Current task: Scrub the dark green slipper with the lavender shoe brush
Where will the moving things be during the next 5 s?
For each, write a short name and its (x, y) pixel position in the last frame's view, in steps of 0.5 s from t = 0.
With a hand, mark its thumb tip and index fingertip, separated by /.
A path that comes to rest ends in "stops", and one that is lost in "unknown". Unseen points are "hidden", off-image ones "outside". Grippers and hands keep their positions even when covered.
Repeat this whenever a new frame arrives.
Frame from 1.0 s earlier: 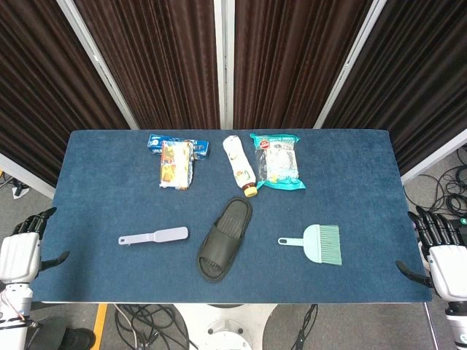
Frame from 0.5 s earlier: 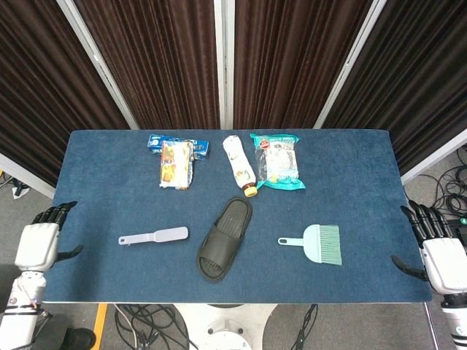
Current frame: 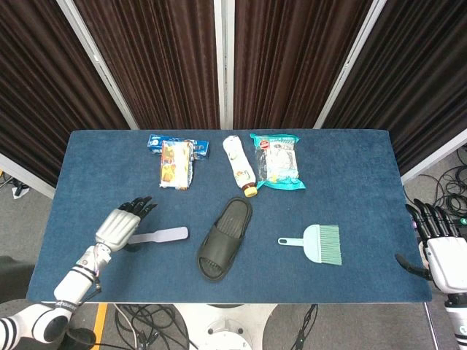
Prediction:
lavender shoe brush: (155, 236) (155, 236) (155, 236) (155, 236) (155, 236) (155, 236) (156, 237) (158, 225) (161, 224) (172, 247) (184, 248)
left robot hand: (138, 249)/(156, 205) (135, 244)/(153, 202) (130, 244)/(149, 203) (129, 246)/(141, 220) (130, 250)/(142, 226) (134, 255)/(146, 233) (143, 252)/(154, 233) (156, 235)/(160, 218) (163, 233)/(164, 215) (168, 254)/(177, 237) (178, 254)/(189, 238)
right robot hand: (396, 255)/(406, 205) (399, 256)/(409, 207) (399, 257)/(411, 208) (400, 257)/(411, 209) (400, 257)/(411, 207) (401, 257)/(412, 208) (401, 257)/(412, 208) (390, 255)/(397, 206) (350, 249)/(339, 204) (288, 237)/(258, 202) (251, 226)/(219, 202)

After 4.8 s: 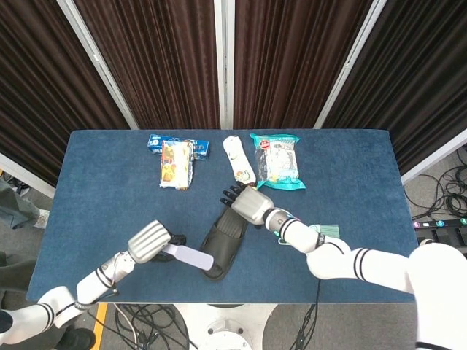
lavender shoe brush: (180, 252) (190, 242) (191, 238) (193, 239) (193, 248) (189, 247) (190, 245) (192, 244) (185, 247) (168, 226) (163, 222)
left robot hand: (174, 257)/(185, 241) (185, 249)/(195, 233) (187, 245)/(196, 230) (189, 245)/(198, 231) (185, 252)/(197, 237) (182, 248)/(193, 233) (184, 246)/(194, 230) (186, 245)/(196, 229) (179, 249)/(189, 233) (163, 232)/(168, 215) (158, 230)/(166, 199)
right robot hand: (255, 226)/(220, 200) (244, 225)/(217, 206) (244, 224)/(218, 206) (244, 222)/(218, 205) (245, 222)/(219, 204) (245, 222)/(219, 205) (245, 222)/(219, 205) (245, 222)/(220, 205) (246, 224)/(218, 204) (258, 219)/(224, 190) (289, 212)/(260, 173)

